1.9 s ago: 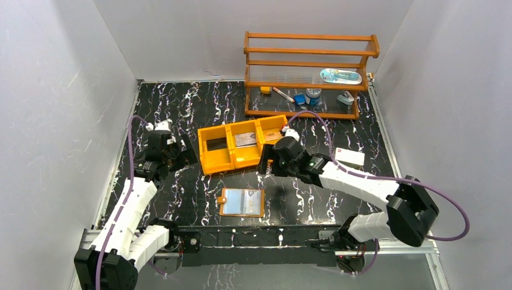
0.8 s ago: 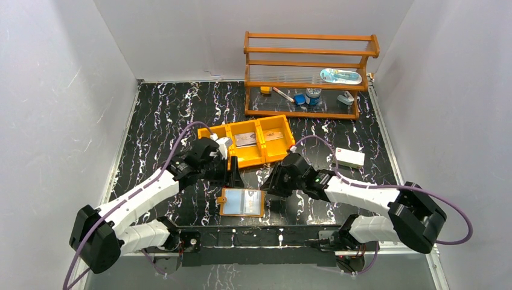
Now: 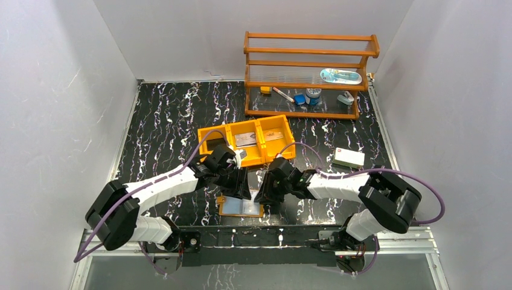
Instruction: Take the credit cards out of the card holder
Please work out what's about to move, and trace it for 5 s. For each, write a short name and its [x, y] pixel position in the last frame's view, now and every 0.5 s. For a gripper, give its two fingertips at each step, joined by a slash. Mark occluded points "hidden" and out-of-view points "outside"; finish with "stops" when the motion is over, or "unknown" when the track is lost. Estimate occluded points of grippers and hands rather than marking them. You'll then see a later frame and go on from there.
robot's left gripper: [243, 197]/[250, 198] [237, 204]/[243, 203] [243, 205]/[245, 204] [241, 204]/[242, 204] [238, 203]/[240, 202] [237, 200]/[243, 200] [240, 202]/[247, 201] stops

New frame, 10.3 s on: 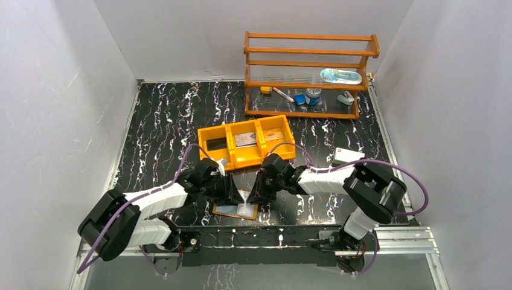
robot's left gripper: [237, 203]/[243, 201] [242, 206]/[242, 206] [239, 205]/[240, 205] [238, 206]/[239, 205] [238, 205]/[243, 203] [241, 205]/[242, 205] [240, 203]/[240, 203] [236, 202]/[237, 201] [233, 203]/[237, 202] [227, 203]/[237, 200] [226, 203]/[234, 202]

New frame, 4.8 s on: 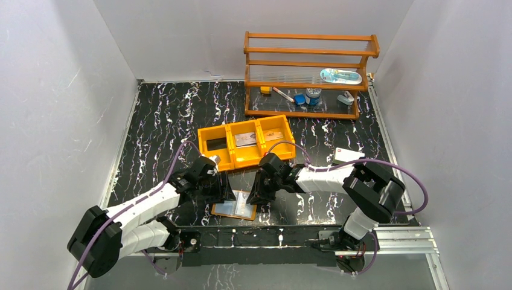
robot's left gripper: [224, 201]/[235, 199] [227, 204]/[234, 202] [222, 204]/[233, 200] [215, 203]/[229, 199] [215, 204]/[228, 200] [216, 204]/[228, 200] [218, 196]/[232, 192] [211, 186]/[227, 181] [225, 201]/[236, 198] [226, 204]/[236, 199] [230, 205]/[235, 201]

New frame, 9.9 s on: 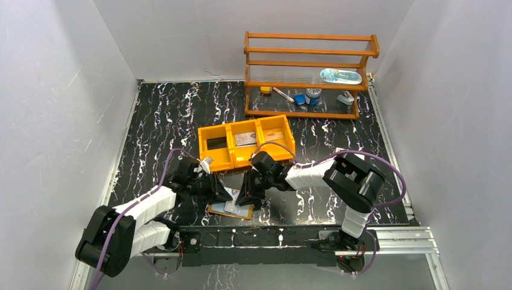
silver credit card: [233, 201] [227, 191] [226, 183] [236, 174] [242, 174] [242, 173] [243, 174] [247, 172] [256, 158] [259, 143] hidden
robot's left gripper: [230, 200]/[232, 198] [227, 194]/[227, 193] [223, 182]/[224, 181] [235, 172]/[235, 172] [239, 173]/[240, 173] [240, 171]/[240, 171] [241, 172]/[241, 172] [227, 171]/[239, 166] [188, 169]/[211, 163] [179, 169]/[202, 163] [178, 169]/[201, 163]
robot's right gripper: [236, 203]/[240, 204] [237, 202]/[240, 204] [242, 179]/[255, 180] [251, 172]/[261, 173] [249, 167]/[252, 169] [246, 172]/[247, 173] [243, 172]/[243, 172] [248, 174]/[248, 174] [260, 154]/[260, 154] [252, 140]/[252, 140] [247, 139]/[247, 139]

